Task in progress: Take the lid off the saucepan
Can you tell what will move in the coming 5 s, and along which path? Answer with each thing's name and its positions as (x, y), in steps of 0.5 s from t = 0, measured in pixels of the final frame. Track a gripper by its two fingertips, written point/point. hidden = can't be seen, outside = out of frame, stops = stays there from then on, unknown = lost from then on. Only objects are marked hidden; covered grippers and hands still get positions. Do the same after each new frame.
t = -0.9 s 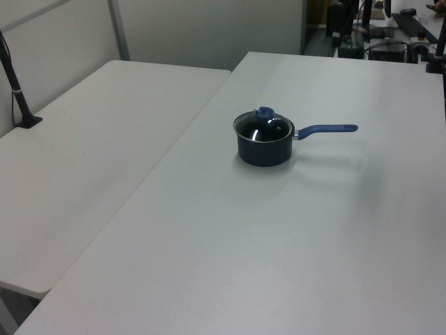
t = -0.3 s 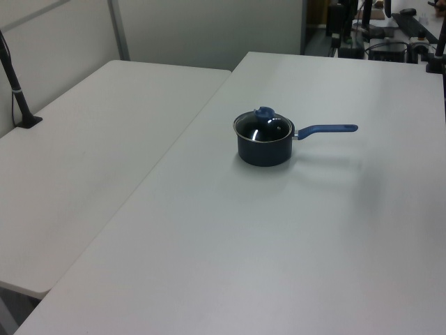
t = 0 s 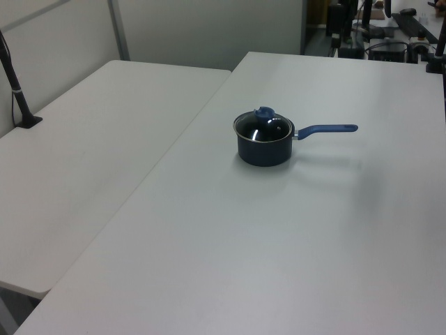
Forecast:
glass lid with blue knob: (263, 125) (263, 125) (263, 125) (263, 125) (261, 125) (255, 127) (267, 117) (308, 89) (351, 76) (359, 103) (345, 126)
gripper: (346, 36)/(336, 48) (333, 37)/(321, 48) (287, 77)/(267, 84) (272, 103)/(250, 111) (269, 111)/(247, 120) (264, 117)/(250, 123) (265, 107)/(251, 113) (310, 74)/(300, 84) (353, 60)/(351, 70) (354, 94)/(356, 105) (343, 116)/(344, 126)

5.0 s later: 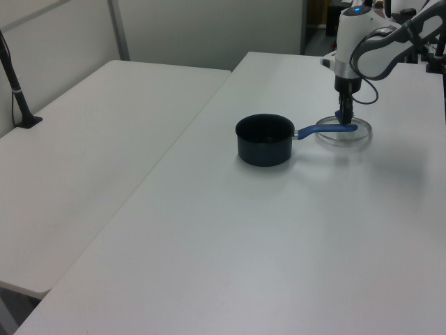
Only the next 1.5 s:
gripper: (343, 117)/(344, 127) (342, 92)/(341, 108) (356, 31)/(352, 46) (357, 34)/(346, 46)

